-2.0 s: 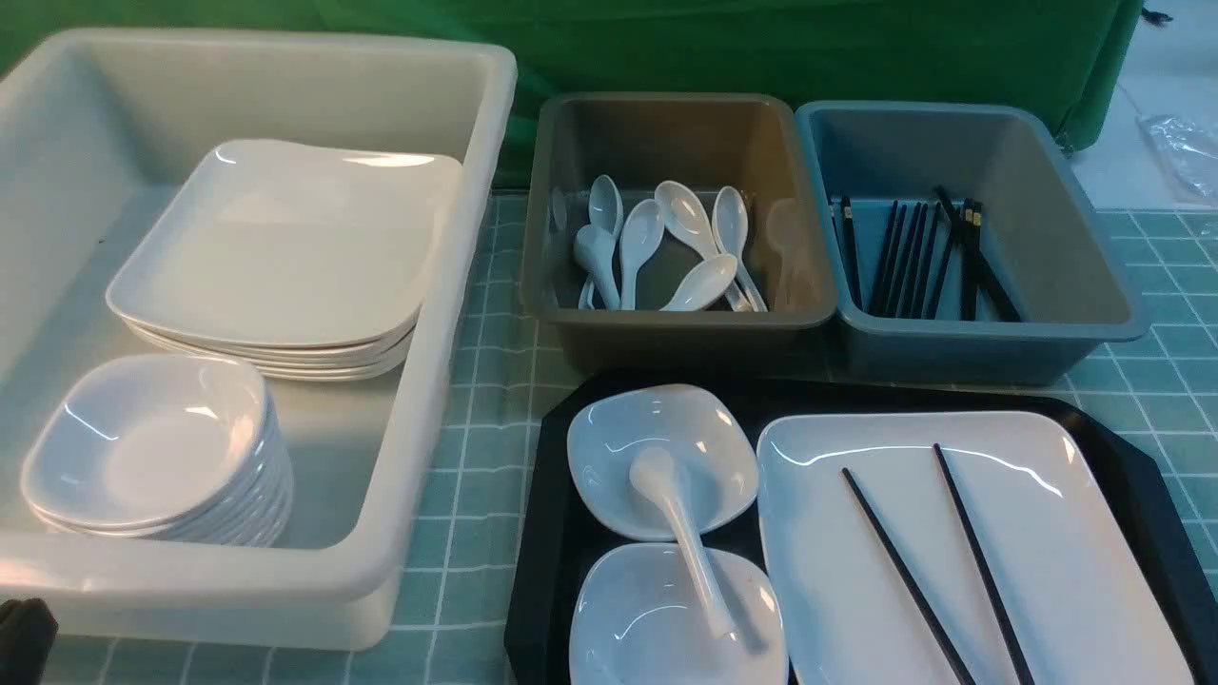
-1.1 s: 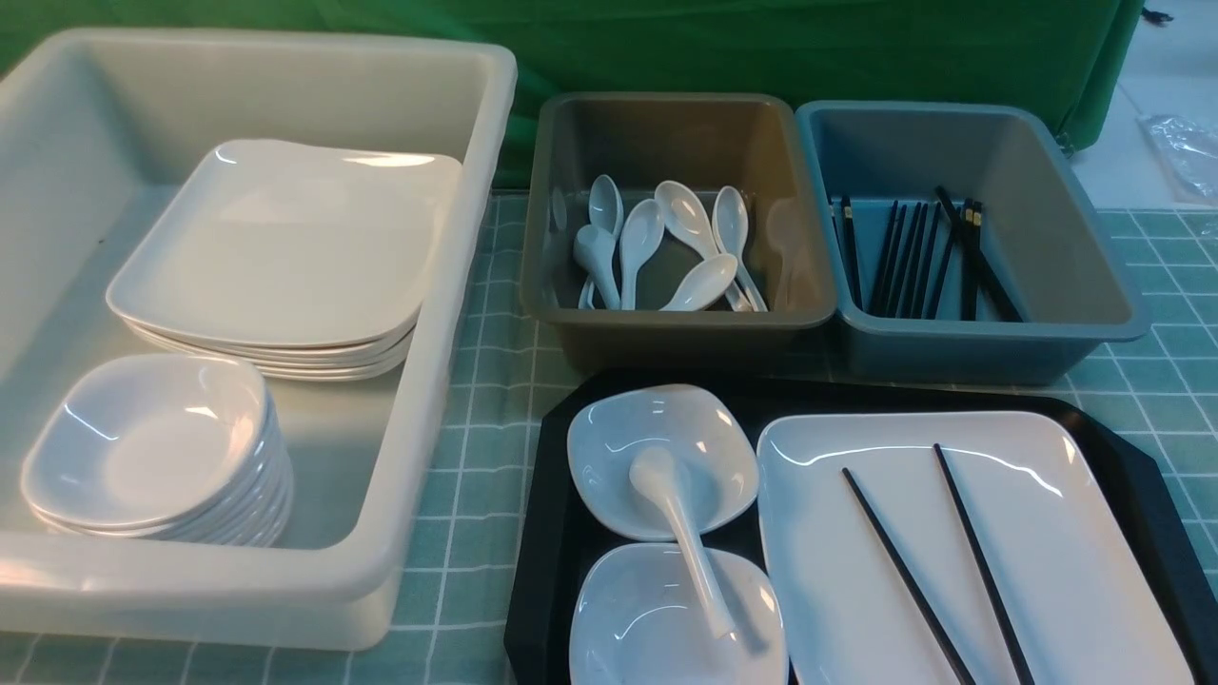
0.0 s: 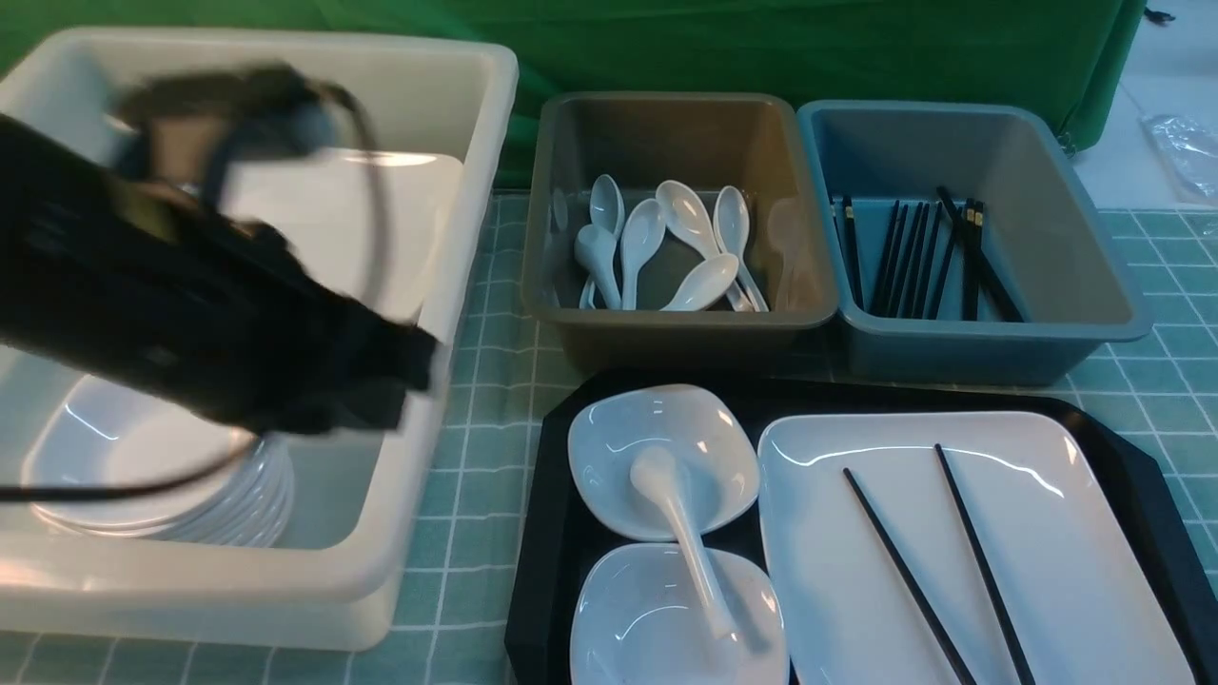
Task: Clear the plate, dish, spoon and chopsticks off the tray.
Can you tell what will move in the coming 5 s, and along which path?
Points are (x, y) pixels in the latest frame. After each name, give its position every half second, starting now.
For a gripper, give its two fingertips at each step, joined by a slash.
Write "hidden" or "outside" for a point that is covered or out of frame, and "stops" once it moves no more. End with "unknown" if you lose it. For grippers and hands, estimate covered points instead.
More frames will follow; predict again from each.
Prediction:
white soup spoon: (679, 533) (679, 533) (685, 535) (676, 544) (705, 307) (721, 130) (684, 191) (667, 257) (667, 270) stops
black chopstick: (912, 582) (912, 582) (912, 582) (912, 582) (912, 582) (912, 582) (912, 582) (912, 582) (912, 582) (971, 483) (1070, 318)
black chopstick: (986, 571) (986, 571) (986, 571) (986, 571) (986, 571) (986, 571) (986, 571) (986, 571) (983, 572) (1018, 474) (1077, 308)
robot's left gripper: (389, 403)/(389, 403) (626, 529)/(640, 532) (666, 497)/(739, 509) (663, 514)/(703, 521) (682, 426)/(724, 433) (681, 76)/(718, 74) (599, 169)/(646, 167) (523, 162)/(539, 165) (411, 298)/(413, 299) (358, 457)/(359, 457) (376, 446)/(378, 446)
robot's right gripper: outside outside outside outside outside outside outside (1089, 614)/(1199, 593) (934, 651)/(1022, 621) (964, 649)/(985, 641) (1064, 368)/(1089, 364)

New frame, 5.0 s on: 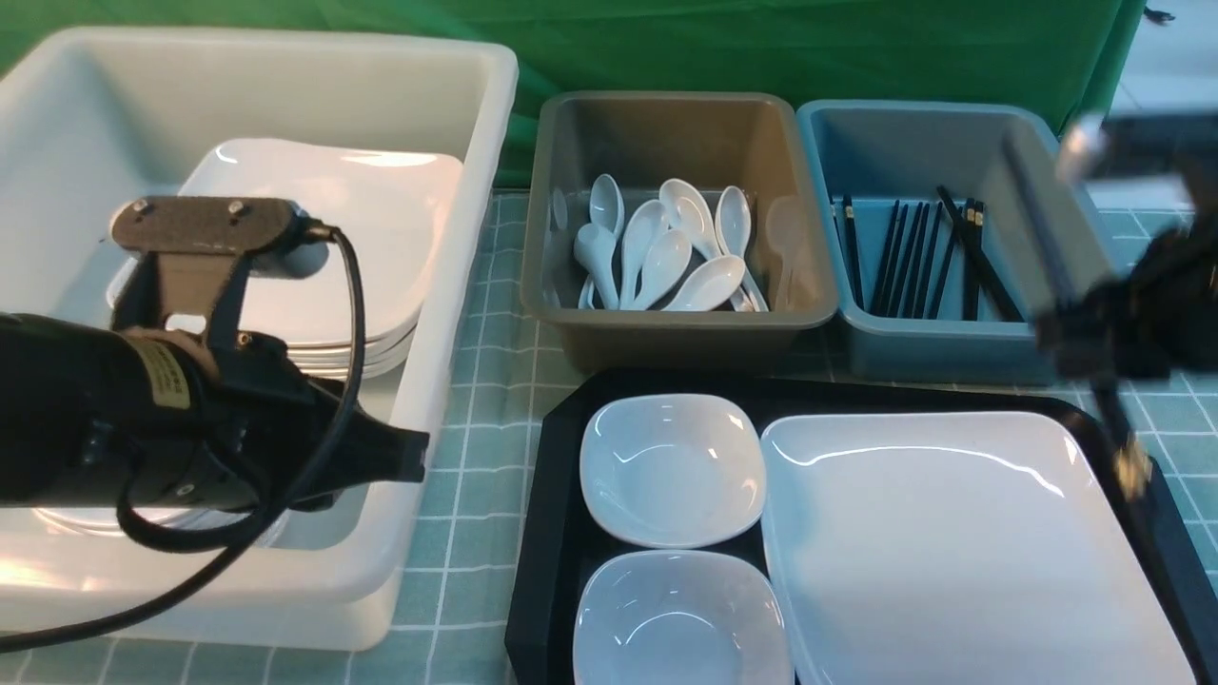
black chopstick: (1070, 318) (1013, 114) (902, 251) stops
black chopstick: (1077, 308) (1022, 105) (993, 257) stops
small white dish: (681, 637) (681, 637) (681, 637) (681, 637) (681, 639) (686, 624) (676, 559) (328, 377) (126, 367) (126, 423) (134, 432)
robot's left gripper: (376, 446)/(378, 446) (445, 465)/(446, 465) (561, 633)/(563, 634) (586, 568)/(597, 572) (588, 554)/(657, 586) (608, 590)/(636, 602) (609, 498)/(613, 500) (276, 262)/(280, 261) outside outside/(50, 370) (266, 322)/(301, 322)
robot's right gripper: (1064, 368)/(1089, 364) (995, 141)/(1015, 141) (992, 181)/(1032, 180) (1204, 196)/(1208, 195) outside outside outside outside outside outside outside

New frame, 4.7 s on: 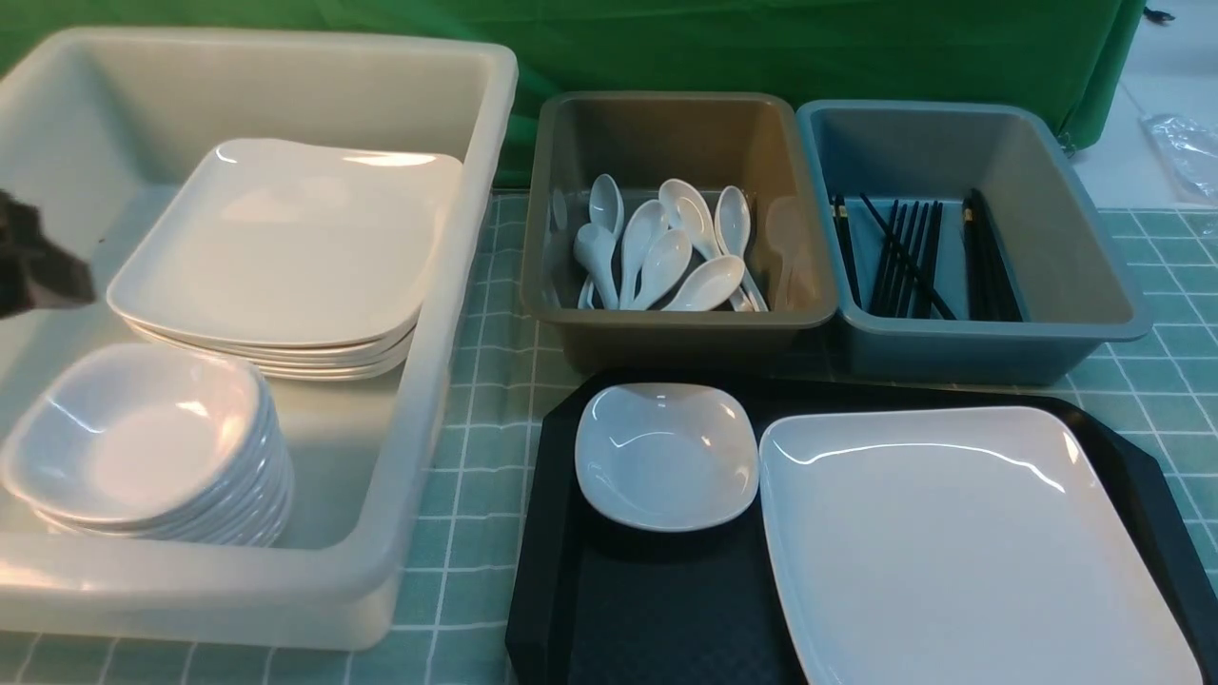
small white dish: (666, 457) (666, 457) (666, 457) (665, 470) (662, 491) (588, 402) (513, 314) (402, 294) (235, 377) (133, 426) (133, 426)
robot's left gripper: (15, 304)/(115, 281) (485, 361)/(489, 362) (593, 382)/(657, 400) (601, 396)/(670, 421) (600, 448)/(648, 465) (602, 463)/(620, 469) (607, 354)/(610, 355) (118, 242)/(123, 241) (40, 428)/(58, 419) outside (111, 326)/(111, 326)
robot's right gripper: outside outside outside outside outside outside outside outside (1206, 308)/outside (923, 435)/(956, 410) (785, 671)/(855, 600)

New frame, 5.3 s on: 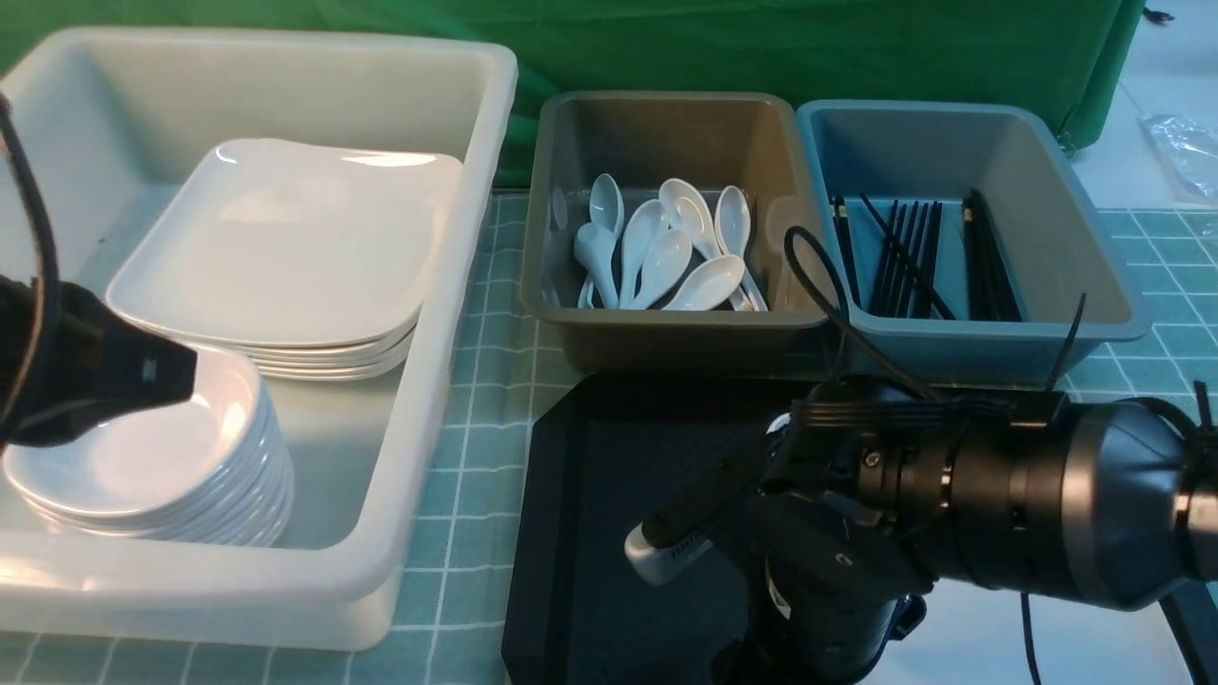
large white square plate: (967, 565) (941, 575) (878, 584) (862, 586) (862, 586) (862, 586) (833, 581) (823, 554) (851, 504) (858, 385) (720, 194)
robot's left gripper: (180, 371)/(180, 371) (175, 376)/(175, 376) (179, 380)/(179, 380) (184, 378)/(184, 378) (196, 374)/(196, 374) (197, 376)/(197, 376) (197, 377)/(197, 377) (197, 377)/(197, 377) (196, 369)/(196, 369) (194, 353)/(194, 353) (191, 346)/(191, 346)
robot's right gripper: outside/(840, 641) outside/(828, 670) outside (770, 542)/(845, 499) (975, 479)/(1051, 469) (935, 476)/(1004, 467) (936, 487)/(973, 480) (947, 405)/(958, 403) (984, 325)/(992, 324) (1015, 239)/(1023, 237) outside

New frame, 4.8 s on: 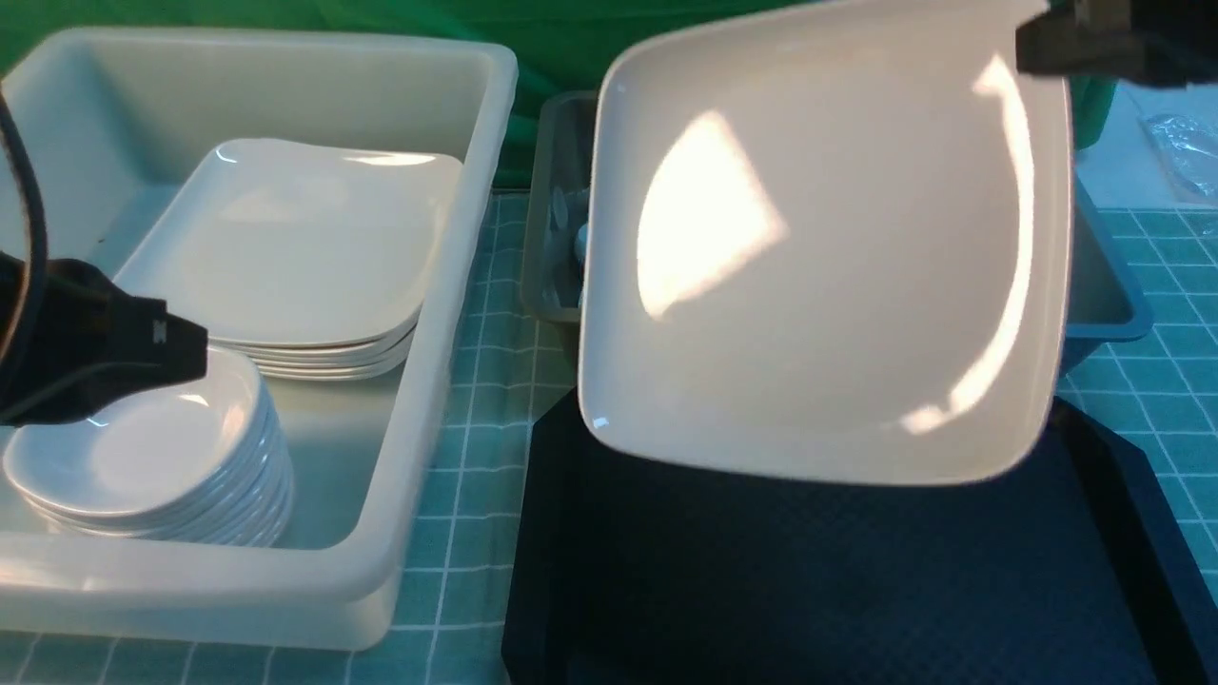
large white square plate: (828, 236) (558, 131) (346, 56) (356, 93) (310, 101) (229, 114) (252, 133) (275, 152) (303, 158) (293, 178) (274, 213)
robot's left gripper: (193, 352)/(193, 352) (168, 333)/(168, 333) (74, 327)/(74, 327) (74, 333)/(75, 333) (76, 342)/(78, 342) (75, 356)/(77, 356) stops
robot's right gripper: (1024, 39)/(1032, 38) outside outside outside outside outside (418, 50)/(426, 51) (426, 49)/(433, 49) (428, 35)/(439, 35) (422, 57)/(442, 56) (436, 105)/(458, 100)

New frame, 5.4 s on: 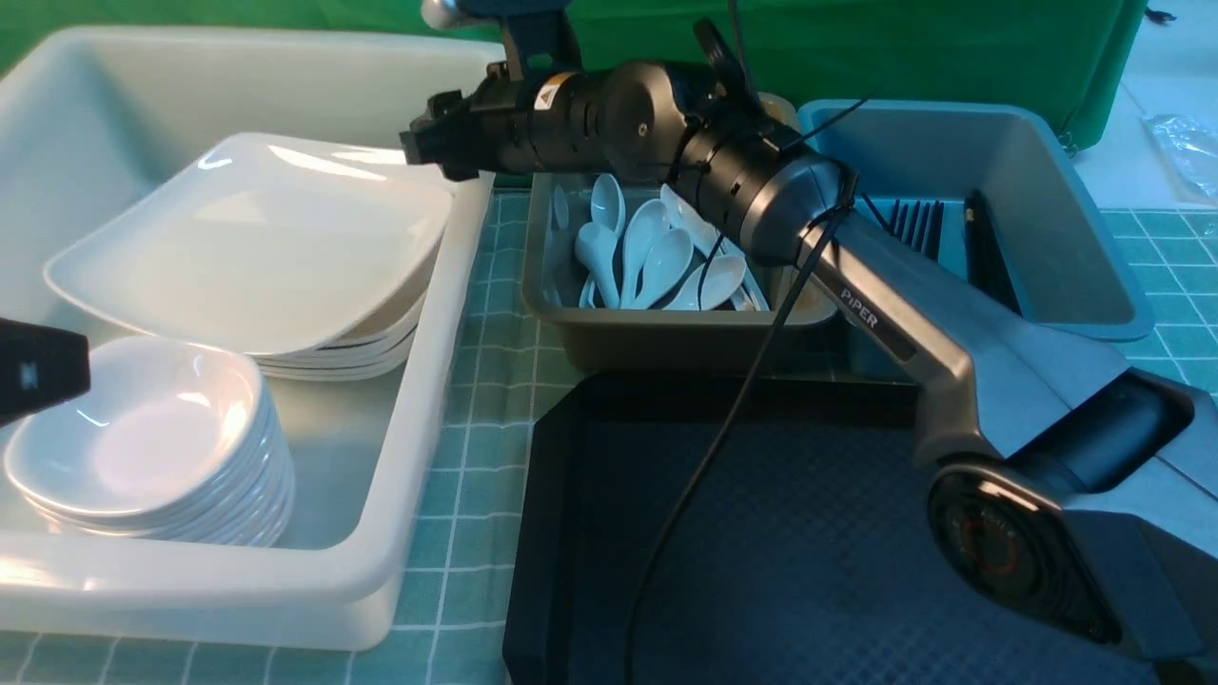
large white square plate: (259, 244) (278, 234) (282, 232) stops
robot's left gripper: (69, 363)/(71, 363) (79, 381)/(81, 381) (117, 285)/(118, 285) (62, 221)/(63, 220) (89, 217)/(90, 217) (124, 268)/(125, 268) (27, 76)/(28, 75) outside outside outside outside
robot's right gripper: (423, 134)/(472, 122) (524, 70)/(535, 64) outside outside outside outside outside outside outside outside outside

